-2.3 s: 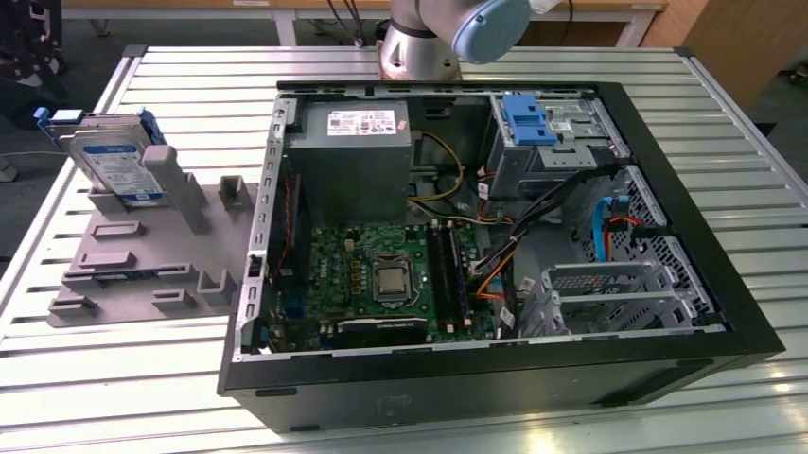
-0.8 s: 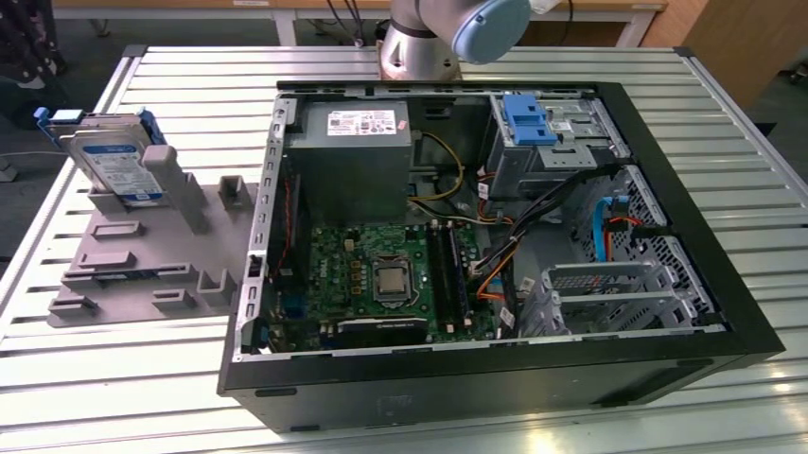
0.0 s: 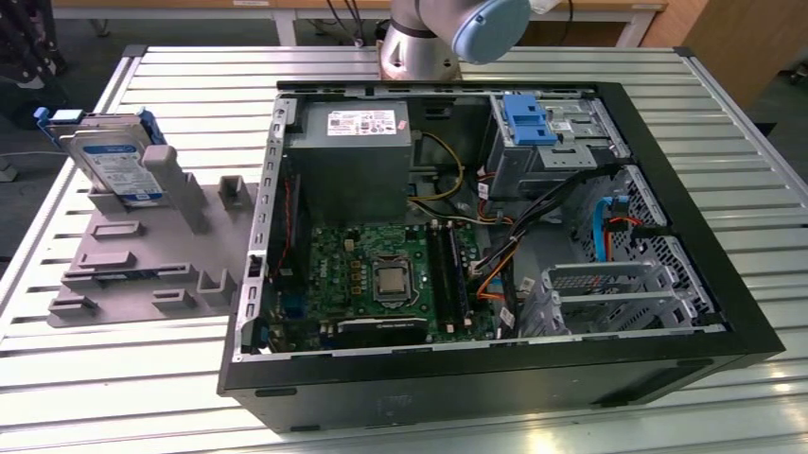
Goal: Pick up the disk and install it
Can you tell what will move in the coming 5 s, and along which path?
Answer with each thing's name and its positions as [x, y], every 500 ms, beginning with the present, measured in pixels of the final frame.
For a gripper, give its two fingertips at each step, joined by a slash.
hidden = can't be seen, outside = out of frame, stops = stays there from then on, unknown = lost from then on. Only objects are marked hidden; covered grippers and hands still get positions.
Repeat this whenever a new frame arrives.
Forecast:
black robot gripper: [59, 105]/[66, 87] [58, 107]/[66, 87] [55, 111]/[67, 89] [54, 113]/[67, 90] [53, 113]/[67, 90] [53, 113]/[67, 90] [53, 115]/[67, 90] [53, 118]/[69, 91] stops

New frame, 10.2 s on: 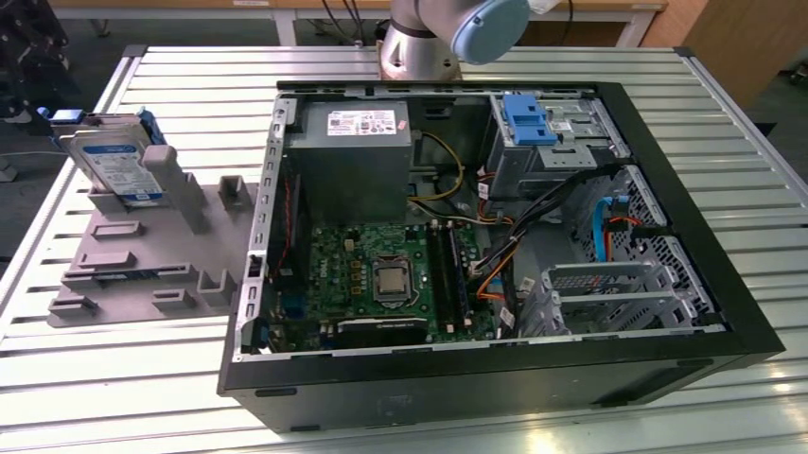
black robot gripper: [49, 134]/[77, 97] [55, 139]/[80, 103] [56, 140]/[81, 105] [56, 140]/[82, 106] [58, 141]/[83, 107] [60, 142]/[84, 108] [63, 144]/[85, 110] [65, 145]/[86, 111] [69, 148]/[88, 113] stops

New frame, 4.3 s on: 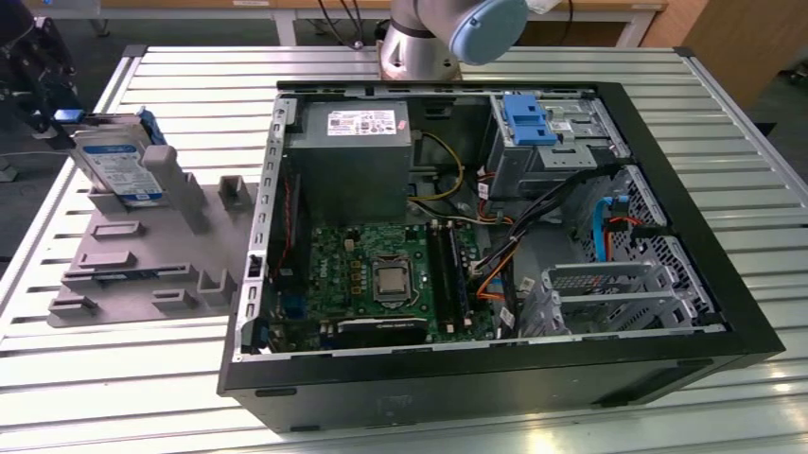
black robot gripper: [71, 149]/[90, 115] [73, 151]/[91, 117] [75, 152]/[93, 118] [77, 154]/[95, 120] [79, 155]/[96, 122] [79, 156]/[97, 123] [80, 156]/[97, 124] [80, 156]/[97, 124] [80, 156]/[97, 124] [82, 155]/[94, 131] [83, 154]/[92, 135]

